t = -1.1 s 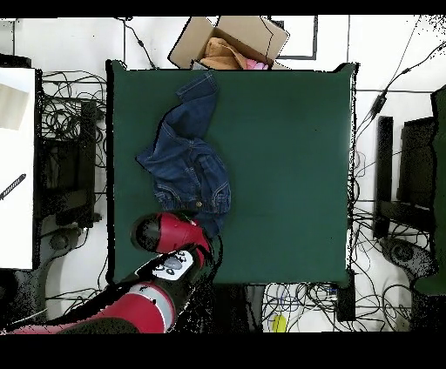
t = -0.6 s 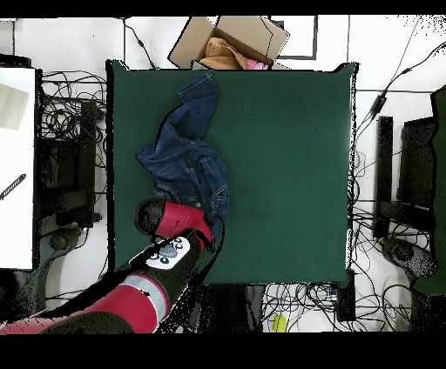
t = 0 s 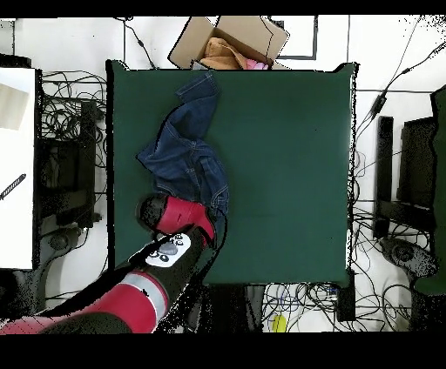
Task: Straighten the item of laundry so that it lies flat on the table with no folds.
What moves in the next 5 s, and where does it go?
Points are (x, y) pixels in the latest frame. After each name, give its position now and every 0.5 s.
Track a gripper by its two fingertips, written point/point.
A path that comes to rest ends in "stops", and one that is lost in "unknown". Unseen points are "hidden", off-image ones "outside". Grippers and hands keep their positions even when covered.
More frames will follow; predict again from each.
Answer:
blue denim jeans: (190, 160) (190, 160) (194, 164) (200, 169) (203, 172) (205, 173) stops
gripper: (194, 238)/(194, 238) (199, 240)/(199, 240) (243, 244)/(243, 244) (277, 241)/(277, 241) (282, 241)/(282, 241) (282, 241)/(282, 241) (286, 241)/(286, 241) (289, 239)/(289, 239) (290, 238)/(290, 238) (293, 235)/(293, 235) (294, 229)/(294, 229)

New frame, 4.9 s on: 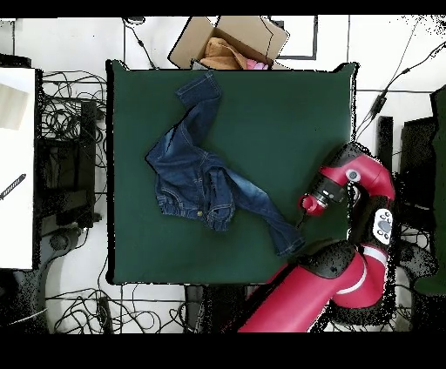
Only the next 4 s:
gripper: (294, 230)/(294, 230) (295, 224)/(295, 224) (296, 213)/(296, 213) (297, 205)/(297, 205) (296, 198)/(296, 198) (296, 193)/(296, 193) (295, 190)/(295, 190) (295, 188)/(295, 188) (295, 186)/(295, 186)

